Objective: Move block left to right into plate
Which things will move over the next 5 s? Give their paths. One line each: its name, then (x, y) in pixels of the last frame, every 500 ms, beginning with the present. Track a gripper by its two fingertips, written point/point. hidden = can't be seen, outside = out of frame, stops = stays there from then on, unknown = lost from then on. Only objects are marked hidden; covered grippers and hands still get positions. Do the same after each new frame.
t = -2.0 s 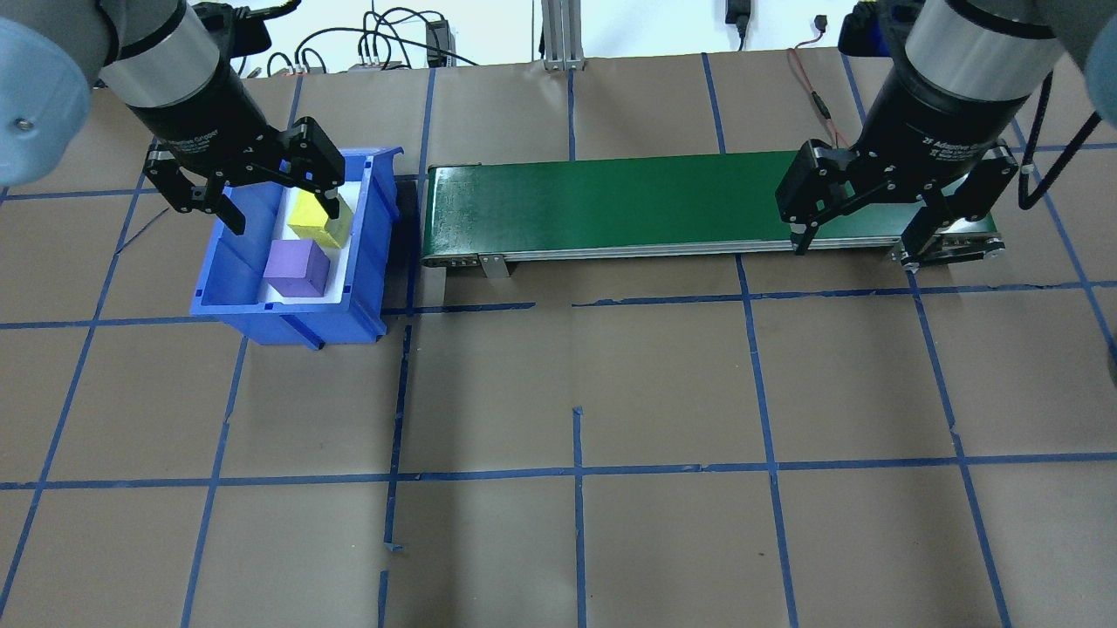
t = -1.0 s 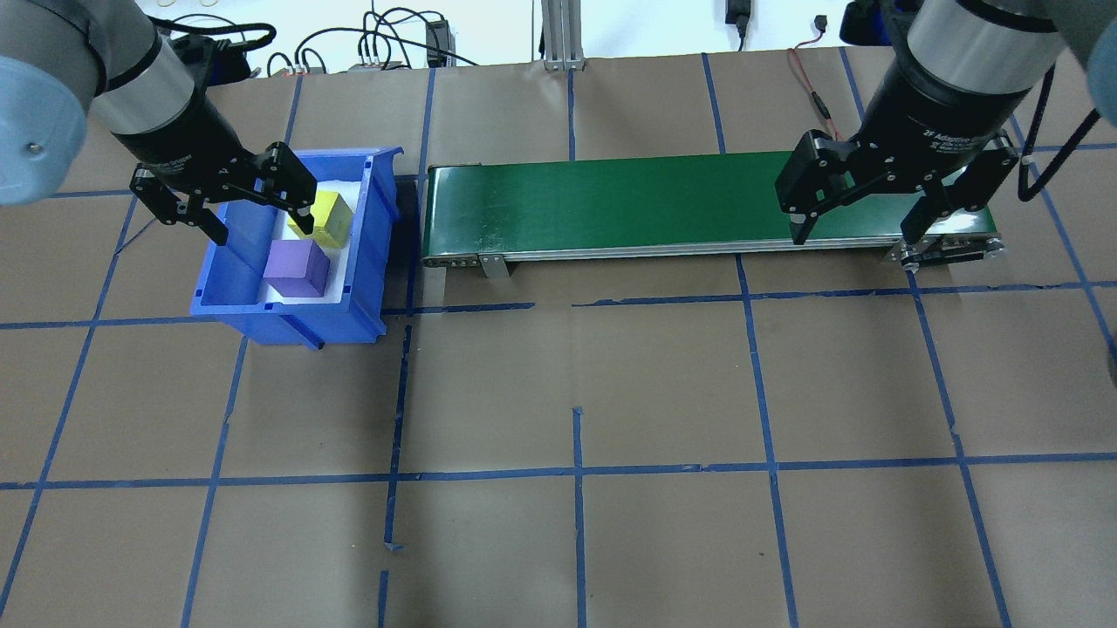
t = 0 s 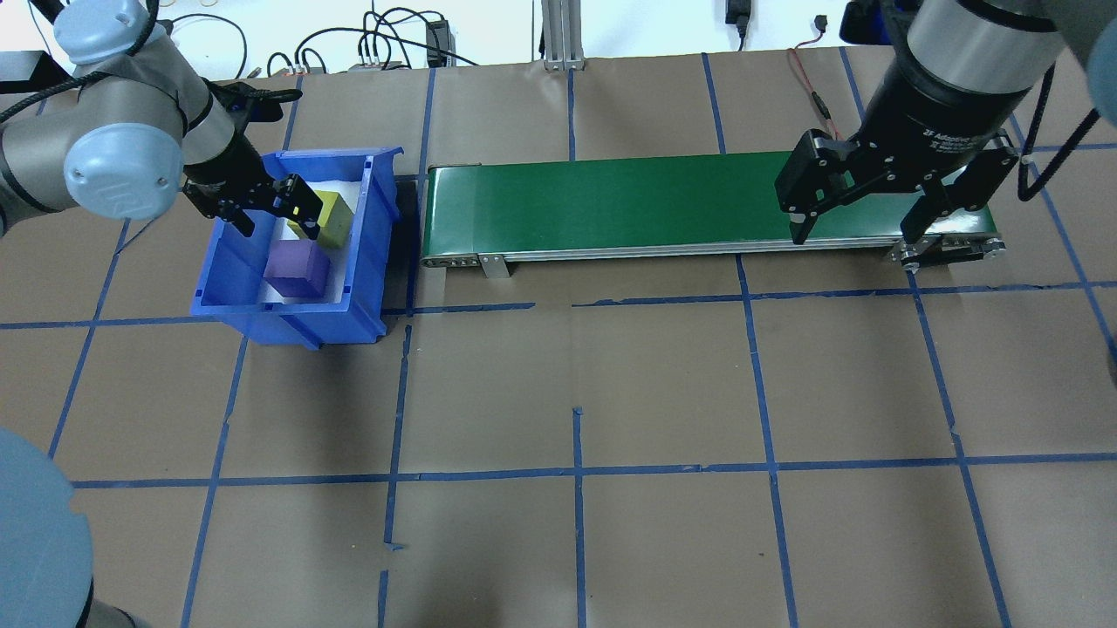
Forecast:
purple block: (297, 269) (297, 269) (297, 269) (285, 247) (272, 206) (352, 174) (442, 168) (467, 184) (504, 181) (532, 180) (555, 178)
robot's left gripper: (256, 234)/(316, 237) (259, 246)/(318, 249) (281, 272)/(320, 273) (286, 265)/(307, 266) (258, 200)/(283, 201) (340, 171)/(365, 169) (425, 171)/(464, 164) (436, 183)/(494, 172) (374, 152)/(436, 145) (278, 149)/(338, 151) (278, 177)/(334, 182)
robot's right gripper: (799, 234)/(902, 234) (799, 234)/(902, 235) (799, 234)/(902, 235) (799, 234)/(902, 235) (805, 232)/(908, 234) (813, 231)/(916, 234) (815, 230)/(918, 233) (817, 229)/(920, 233) (817, 229)/(920, 233) (825, 224)/(927, 229) (853, 173)/(943, 183)

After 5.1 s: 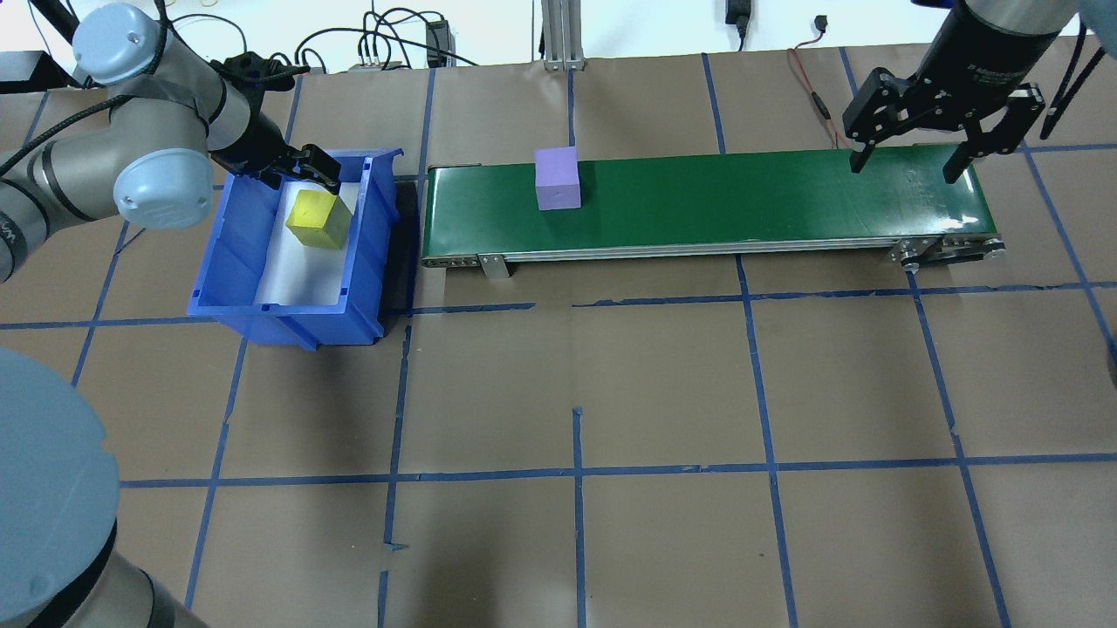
purple block: (558, 178) (579, 177) (601, 176) (627, 176) (652, 174) (677, 174) (700, 173) (723, 173) (748, 171) (771, 171) (795, 169)
yellow block: (319, 218) (320, 219) (320, 218) (293, 158) (387, 162) (478, 201) (512, 207) (536, 206) (561, 204) (584, 204) (609, 203)
robot's left gripper: (281, 181)/(336, 186) (300, 205)/(347, 208) (313, 210)/(335, 212) (276, 147)/(305, 148) (379, 153)/(408, 151) (453, 192)/(515, 188) (452, 188)/(514, 184) (329, 163)/(402, 154) (236, 230)/(323, 219) (229, 242)/(315, 234) (226, 244)/(313, 238)
robot's right gripper: (856, 168)/(944, 178) (872, 166)/(948, 177) (847, 153)/(908, 166) (830, 144)/(886, 154) (822, 149)/(876, 158) (827, 148)/(880, 159) (825, 143)/(877, 155) stops

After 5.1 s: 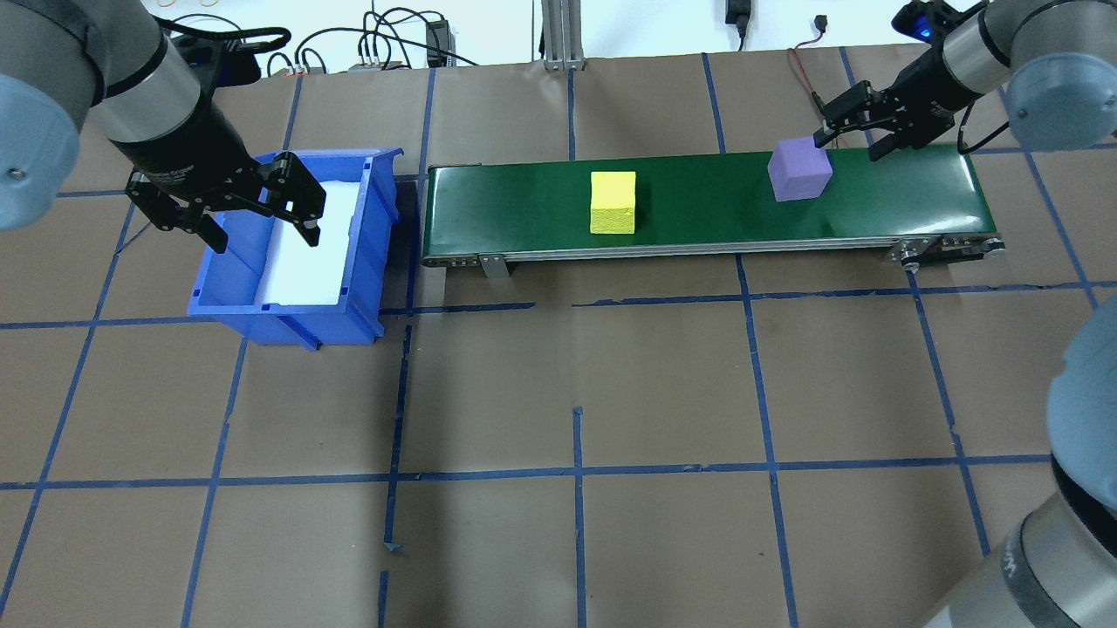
purple block: (799, 169) (824, 169) (846, 169) (876, 163) (971, 161) (1045, 187) hidden hidden hidden hidden hidden
yellow block: (613, 202) (637, 202) (660, 200) (683, 199) (706, 198) (727, 197) (749, 197) (773, 195) (794, 194) (817, 194) (838, 193)
robot's right gripper: (817, 143)/(868, 156) (819, 157)/(872, 166) (824, 166)/(872, 173) (861, 170)/(883, 171) (946, 149)/(967, 148) outside outside outside outside (1004, 223)/(1067, 238) (906, 163)/(966, 181)

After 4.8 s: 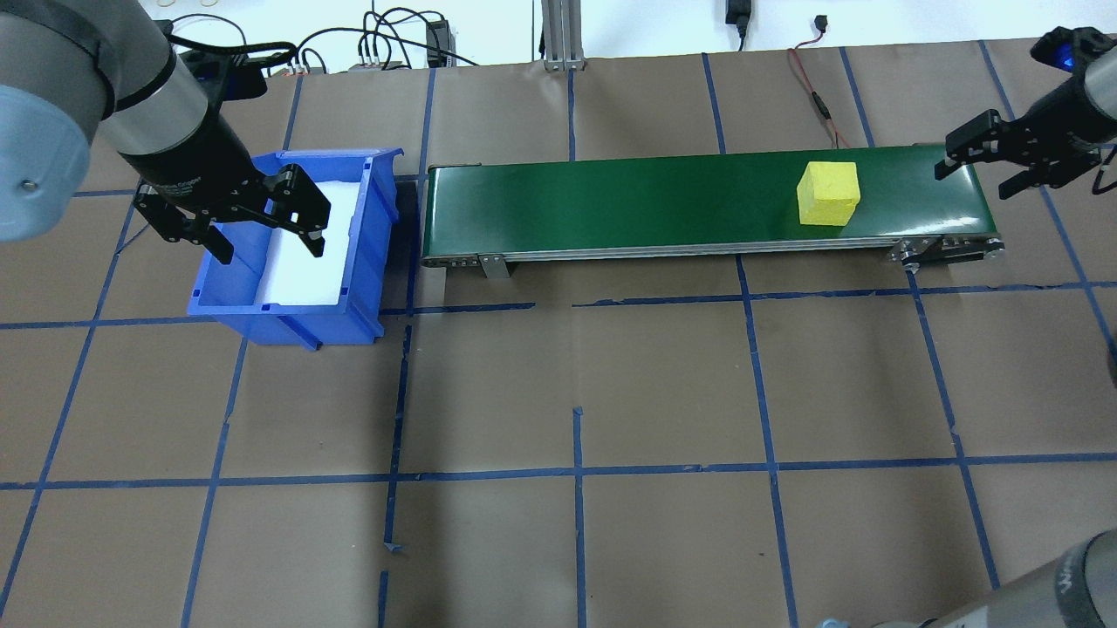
yellow block: (829, 194) (852, 192) (871, 189) (890, 190) (892, 192) (969, 200) (1091, 282) hidden hidden hidden hidden
robot's right gripper: (939, 176)/(999, 194) (868, 155)/(928, 171) (858, 164)/(917, 179) (856, 163)/(914, 178) (872, 183)/(887, 187) (949, 190)/(966, 191) outside outside outside outside (1098, 340)/outside

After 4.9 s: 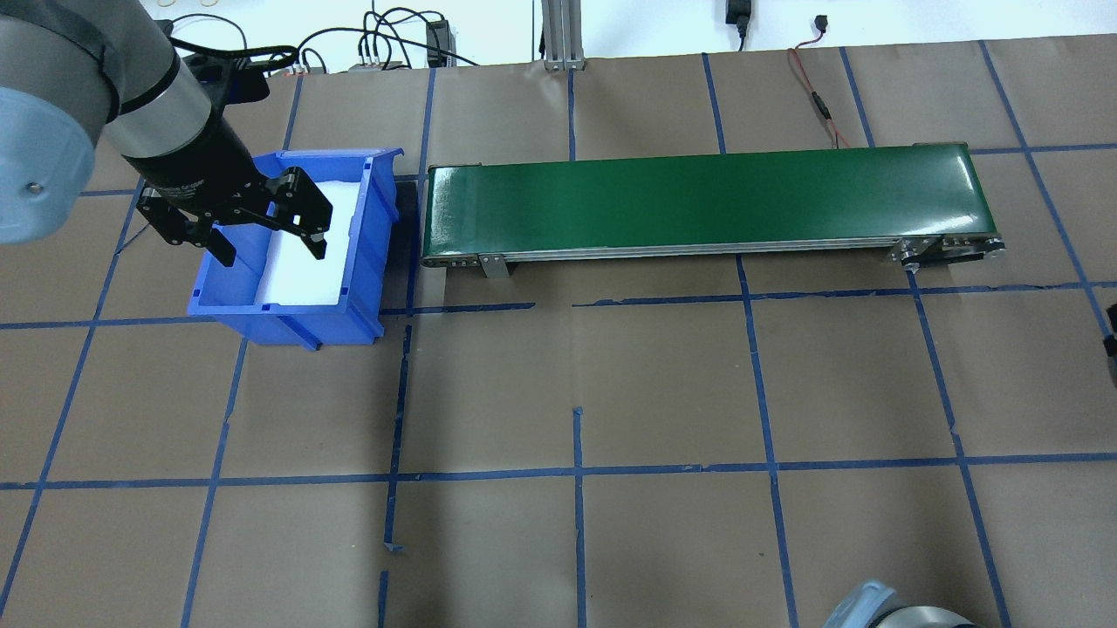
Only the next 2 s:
robot's right gripper: outside (981, 253)/(1073, 255) (879, 186)/(974, 184) (847, 153)/(945, 155) (818, 165)/(914, 163)

